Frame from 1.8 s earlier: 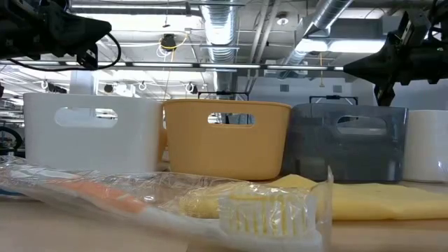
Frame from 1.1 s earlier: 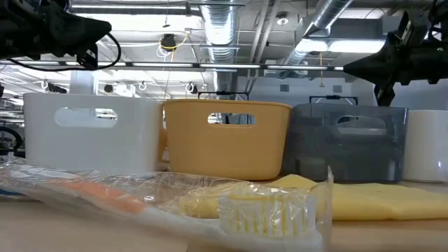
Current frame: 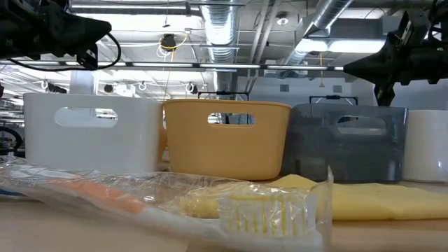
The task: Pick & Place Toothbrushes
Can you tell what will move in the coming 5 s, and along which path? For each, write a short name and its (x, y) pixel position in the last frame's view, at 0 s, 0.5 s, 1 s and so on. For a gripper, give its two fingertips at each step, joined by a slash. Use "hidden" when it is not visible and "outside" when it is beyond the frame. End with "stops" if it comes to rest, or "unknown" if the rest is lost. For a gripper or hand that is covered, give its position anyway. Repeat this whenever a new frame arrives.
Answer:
robot's left gripper: (111, 29)/(111, 29) (111, 29)/(111, 29) (111, 29)/(111, 29) (111, 29)/(111, 29) (111, 29)/(111, 29) outside outside outside outside stops

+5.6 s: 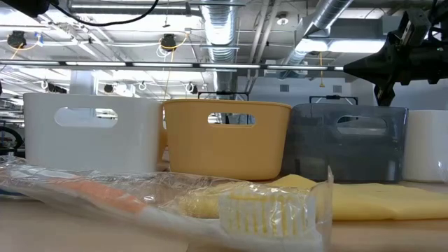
robot's right gripper: (343, 71)/(343, 71) (343, 71)/(343, 71) (342, 68)/(342, 68) (354, 32)/(354, 32) (371, 76)/(371, 76) (408, 90)/(408, 90) outside outside outside outside outside

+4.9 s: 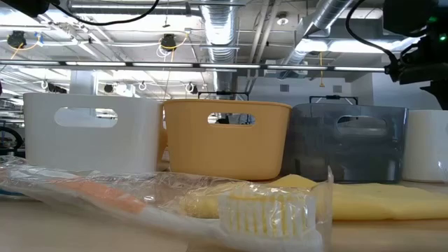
white plastic bin: (93, 134) (93, 134) (20, 131) (15, 131) stops
orange plastic bin: (227, 139) (227, 139) (114, 136) (103, 135) stops
translucent gray bin: (346, 143) (346, 143) (251, 138) (239, 137) stops
white plastic bin: (428, 146) (428, 146) (380, 143) (372, 143) stops
robot's left gripper: outside outside outside outside outside outside outside (182, 13)/(181, 11) (179, 30)/(179, 30) (175, 40)/(175, 40) (174, 43)/(174, 43)
robot's right gripper: outside outside (439, 133)/(439, 133) (442, 135)/(442, 135) (437, 135)/(437, 135) (422, 134)/(422, 134) (359, 101)/(359, 101) (302, 79)/(302, 79) (288, 120)/(288, 120) (269, 120)/(269, 120) (278, 135)/(278, 135)

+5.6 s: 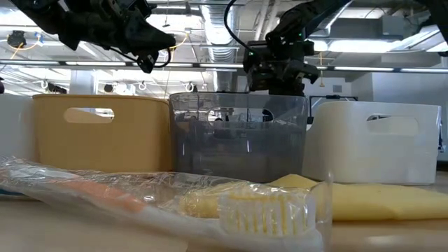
white plastic bin: (372, 143) (372, 143) (372, 143) (372, 143) (370, 139) (355, 118) (361, 125) (372, 139) (374, 142) stops
robot's right gripper: (279, 133)/(279, 133) (292, 147)/(292, 147) (294, 151)/(294, 151) (297, 154)/(297, 154) (303, 161)/(303, 161) (304, 164)/(304, 164) (307, 165)/(307, 165) (307, 165)/(307, 165) (307, 165)/(307, 165) (296, 143)/(296, 143) (339, 161)/(339, 161)

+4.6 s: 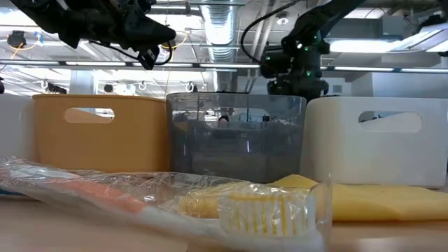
robot's left gripper: (174, 35)/(174, 34) (174, 33)/(174, 33) (174, 31)/(174, 31) (174, 31)/(174, 31) (173, 28)/(173, 28) (146, 67)/(146, 67) (60, 94)/(60, 94) outside outside outside outside
robot's right gripper: (302, 139)/(302, 139) (343, 166)/(343, 166) (330, 169)/(330, 169) (325, 167)/(325, 167) (314, 153)/(314, 153) (297, 99)/(297, 99) (309, 105)/(309, 105) (320, 111)/(320, 111) (350, 133)/(350, 133) stops

